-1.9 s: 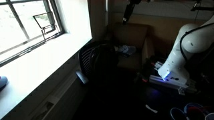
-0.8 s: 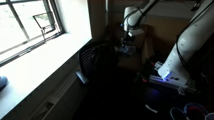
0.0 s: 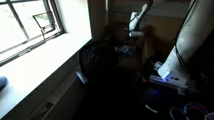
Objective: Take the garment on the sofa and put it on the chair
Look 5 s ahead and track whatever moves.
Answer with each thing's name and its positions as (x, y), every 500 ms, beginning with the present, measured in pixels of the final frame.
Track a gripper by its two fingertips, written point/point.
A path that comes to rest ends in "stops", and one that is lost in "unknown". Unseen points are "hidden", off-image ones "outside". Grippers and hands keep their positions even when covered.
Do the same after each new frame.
black robot gripper: (126, 43)/(135, 43) (131, 43)/(140, 45) (127, 44)/(135, 46) (124, 45)/(132, 48) (125, 47)/(131, 50) (125, 48)/(131, 52) (125, 50)/(131, 52) (125, 50)/(130, 53) (126, 50)/(129, 52) (127, 51)/(129, 52) (128, 50)/(129, 50)

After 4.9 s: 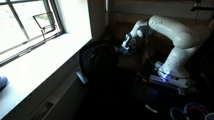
light blue shirt: (127, 50) (127, 46) (128, 41) (127, 37) (131, 26) (129, 15) (111, 17) (116, 18) (109, 19) (106, 18) (118, 23)
black robot gripper: (127, 51)/(128, 52) (128, 40)/(129, 41) (129, 30)/(130, 30) (130, 21)/(131, 21) (131, 7)/(132, 8) outside outside outside outside outside outside

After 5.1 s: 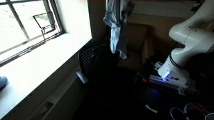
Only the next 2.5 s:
light blue shirt: (118, 24) (114, 26) (117, 27) (116, 35) (115, 43) (114, 49)

